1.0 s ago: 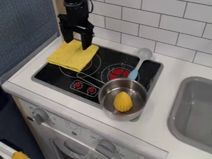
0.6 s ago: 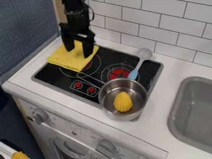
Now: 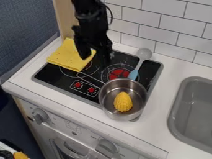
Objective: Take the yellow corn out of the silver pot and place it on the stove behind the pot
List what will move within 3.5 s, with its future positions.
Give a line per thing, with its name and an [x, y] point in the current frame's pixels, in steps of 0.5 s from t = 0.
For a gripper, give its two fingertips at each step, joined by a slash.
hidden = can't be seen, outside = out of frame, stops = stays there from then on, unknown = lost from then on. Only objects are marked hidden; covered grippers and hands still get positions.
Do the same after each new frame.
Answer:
yellow corn: [123, 102] [123, 100] [121, 92] [120, 84] [117, 69] [115, 51] [119, 61] [119, 60]
black robot gripper: [84, 59]/[105, 66] [105, 81]/[120, 94] [107, 80]/[121, 92] [109, 79]/[122, 90] [109, 70]/[121, 78] [106, 53]/[119, 60] [109, 60]/[124, 69] [104, 59]/[121, 68]

